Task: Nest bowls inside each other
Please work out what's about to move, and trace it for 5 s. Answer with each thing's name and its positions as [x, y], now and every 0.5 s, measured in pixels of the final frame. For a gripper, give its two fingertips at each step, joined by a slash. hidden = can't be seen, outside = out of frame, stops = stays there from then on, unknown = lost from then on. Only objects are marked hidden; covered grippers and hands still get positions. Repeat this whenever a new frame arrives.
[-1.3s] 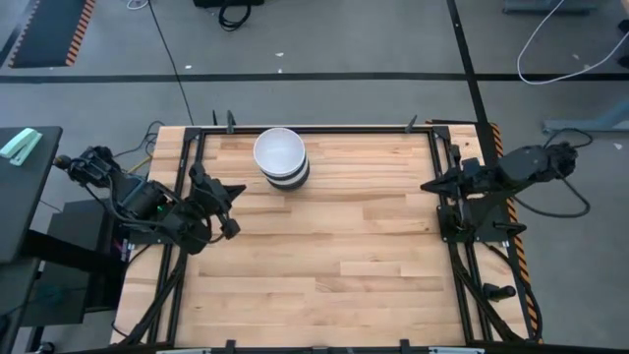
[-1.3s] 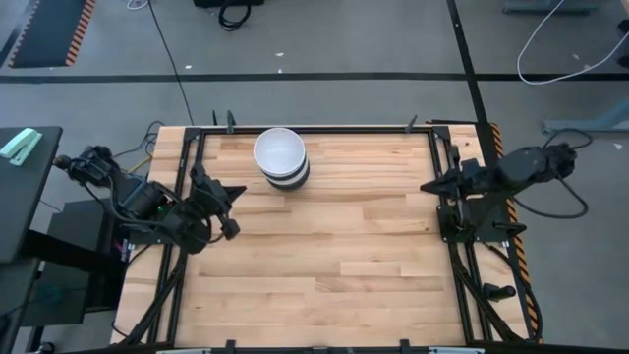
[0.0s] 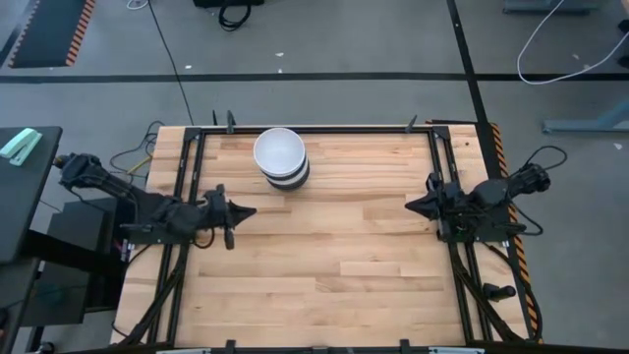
robot's left gripper: [257, 210]/[257, 211] [261, 205]/[261, 205] [262, 201]/[262, 201] [266, 205]/[266, 205] [275, 205]/[275, 205] [276, 206]/[277, 206] [268, 203]/[268, 203] [267, 197]/[267, 197] [268, 191]/[268, 191] [266, 186]/[266, 186] [266, 185]/[266, 185]
robot's right gripper: [405, 205]/[405, 205] [403, 203]/[403, 203] [402, 202]/[402, 202] [399, 208]/[399, 208] [401, 211]/[401, 211] [398, 215]/[398, 215] [397, 215]/[397, 215] [393, 217]/[393, 217] [394, 210]/[394, 210] stops

